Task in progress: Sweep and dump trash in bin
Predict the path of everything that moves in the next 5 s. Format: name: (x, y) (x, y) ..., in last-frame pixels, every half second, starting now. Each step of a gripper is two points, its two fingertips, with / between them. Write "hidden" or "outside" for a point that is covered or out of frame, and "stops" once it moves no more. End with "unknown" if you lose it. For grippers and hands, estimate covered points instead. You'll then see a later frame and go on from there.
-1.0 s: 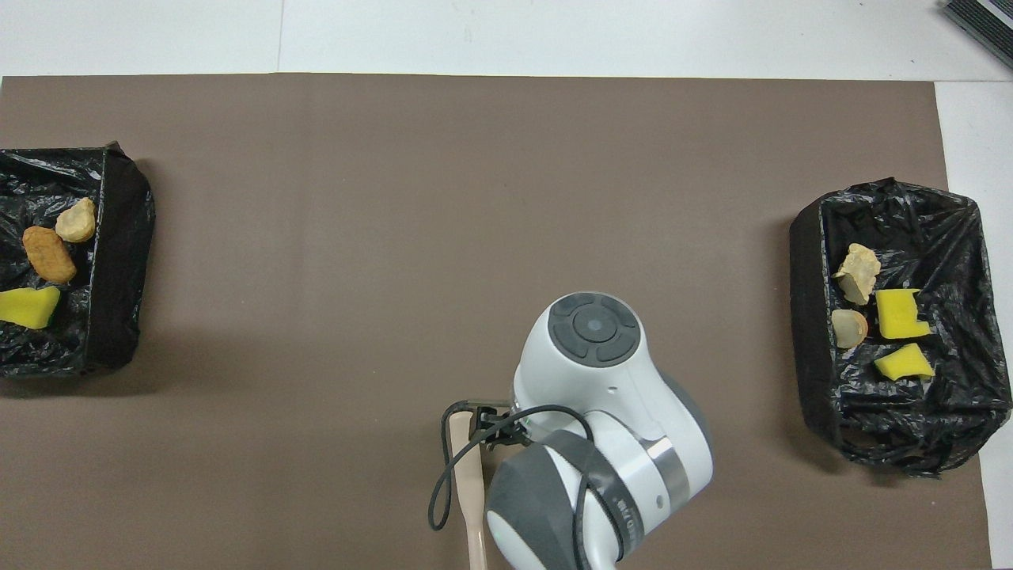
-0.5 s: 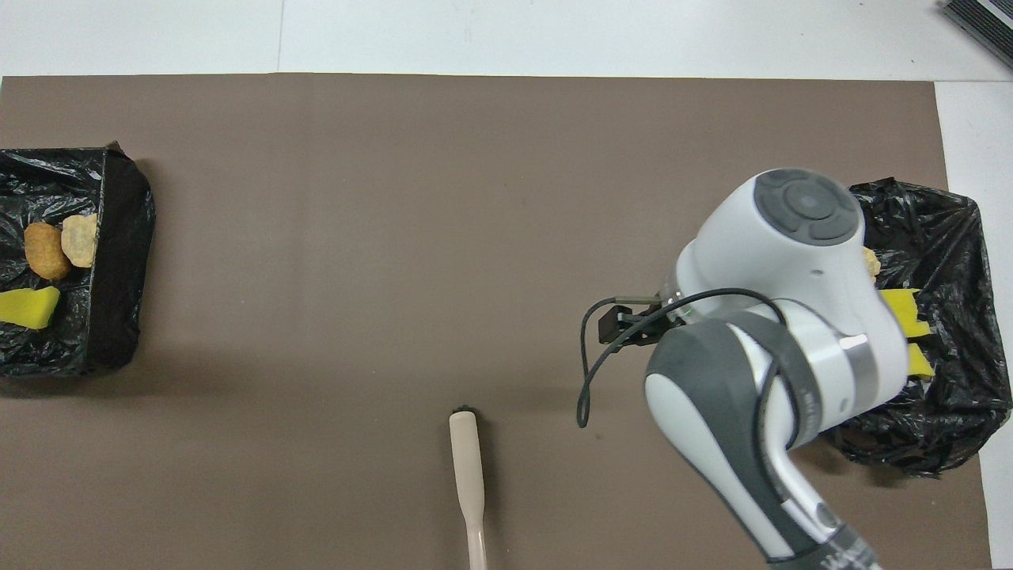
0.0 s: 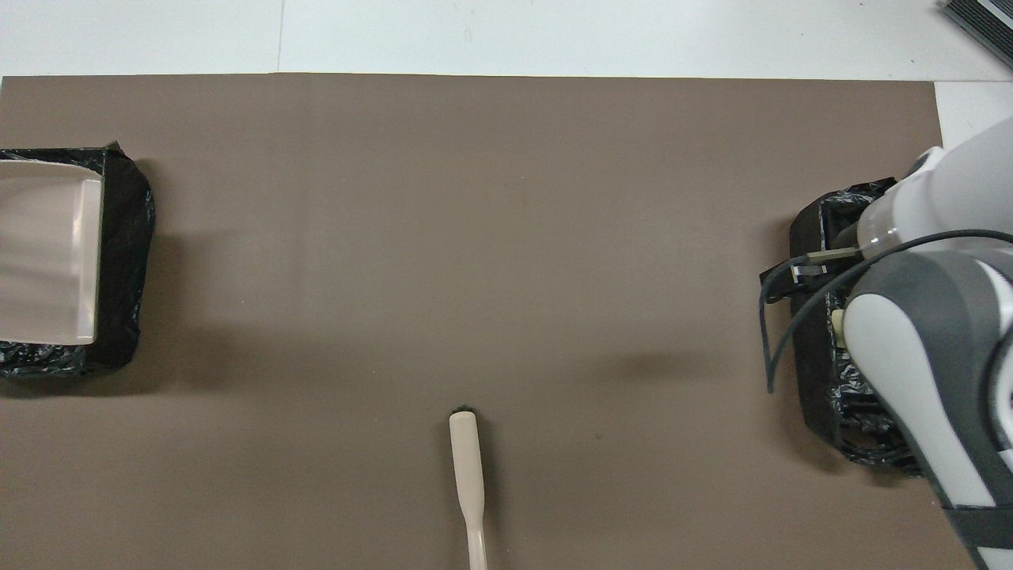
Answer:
beige dustpan: (19, 253) (176, 252) (343, 256) (438, 254) (469, 252) (491, 262) stops
robot's left gripper: outside (81, 285)/(76, 261) (279, 317)/(263, 301) (412, 321)/(392, 314) (469, 319)/(449, 316) (500, 334)/(480, 331) (484, 330)/(461, 326) (441, 301)/(379, 296) (311, 281)/(239, 271) (194, 241)/(111, 225) (138, 249)/(49, 238)
robot's right gripper: (842, 288)/(770, 294) (963, 254)/(880, 253) outside/(923, 277) (1004, 288)/(914, 274) (997, 286)/(908, 273) (971, 274)/(882, 266) (968, 271)/(879, 264) (983, 275)/(894, 267) (1000, 278)/(911, 269) stops

